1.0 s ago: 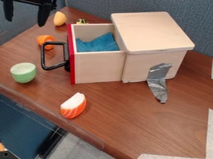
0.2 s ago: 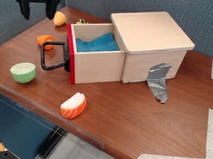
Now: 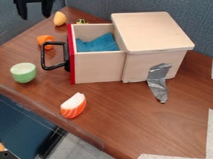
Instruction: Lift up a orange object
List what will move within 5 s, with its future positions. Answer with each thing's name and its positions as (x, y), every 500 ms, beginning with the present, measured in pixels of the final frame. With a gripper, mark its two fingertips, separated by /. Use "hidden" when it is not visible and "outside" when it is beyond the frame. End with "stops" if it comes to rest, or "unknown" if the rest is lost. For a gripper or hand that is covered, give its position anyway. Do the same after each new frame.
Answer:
orange toy carrot piece: (46, 42) (46, 42) (46, 42) (46, 42) (46, 42) (43, 43) (41, 45) (39, 46) (38, 45) (37, 28) (51, 19)
black robot gripper: (25, 19)/(47, 18) (29, 31)/(50, 27) (33, 37)/(52, 31) (33, 40)/(52, 34) (31, 41)/(49, 35) (30, 44)/(48, 37) (30, 49)/(48, 42) (29, 53)/(46, 47) (30, 52)/(44, 47) (28, 35)/(45, 31) (41, 26)/(59, 23)

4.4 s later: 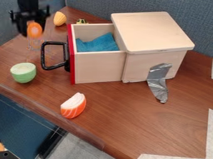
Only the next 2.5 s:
orange toy carrot piece: (35, 30) (48, 21) (62, 12) (72, 16) (82, 28) (89, 37)
black robot gripper: (26, 37)/(42, 33) (39, 28)/(56, 25) (51, 20)/(71, 17) (62, 23)/(82, 21) (71, 33)/(92, 32) (79, 41)/(99, 41)

